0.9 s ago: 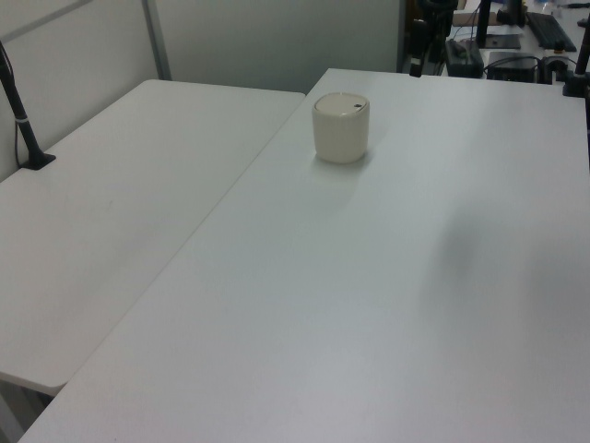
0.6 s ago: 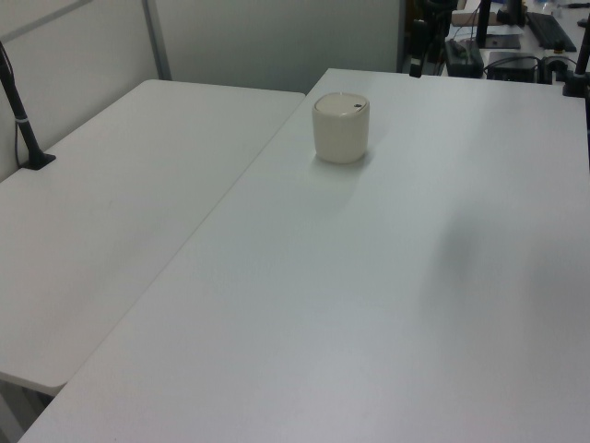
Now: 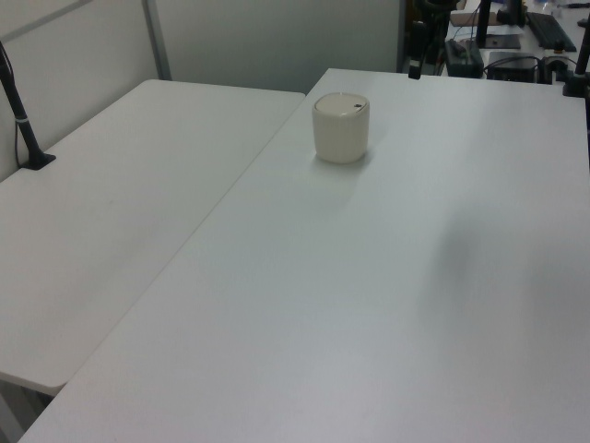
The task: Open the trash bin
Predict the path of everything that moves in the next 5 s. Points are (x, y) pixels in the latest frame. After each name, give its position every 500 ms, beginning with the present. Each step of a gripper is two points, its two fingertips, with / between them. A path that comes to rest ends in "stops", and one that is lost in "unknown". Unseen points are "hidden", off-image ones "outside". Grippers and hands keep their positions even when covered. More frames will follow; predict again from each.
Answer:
cream trash bin lid: (339, 103) (339, 103) (339, 103) (339, 103) (339, 103) (339, 103) (339, 103) (338, 100) (323, 81) stops
gripper: (430, 65)/(415, 78) (429, 66)/(415, 80) (424, 66)/(416, 78) (390, 69)/(390, 69) (371, 65)/(371, 65) (357, 82)/(356, 82) (352, 96)/(352, 96) (353, 104)/(352, 104) (357, 69)/(356, 69) (375, 62)/(373, 62) (420, 60)/(407, 63)

